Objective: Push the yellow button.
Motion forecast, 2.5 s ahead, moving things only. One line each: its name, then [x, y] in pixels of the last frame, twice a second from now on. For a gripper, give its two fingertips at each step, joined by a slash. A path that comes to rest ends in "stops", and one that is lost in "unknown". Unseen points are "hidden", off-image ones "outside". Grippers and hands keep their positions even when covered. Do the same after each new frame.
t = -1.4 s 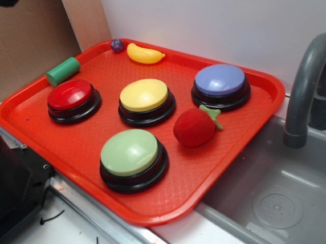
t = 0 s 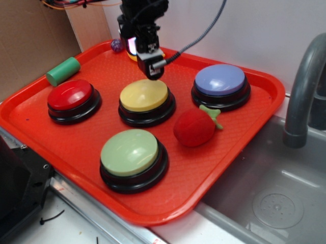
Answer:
robot's right gripper: [145, 60]/[160, 78] [139, 82]/[153, 102] [137, 69]/[150, 88] [133, 57]/[145, 74] [130, 43]/[143, 59] [127, 35]/[141, 51]

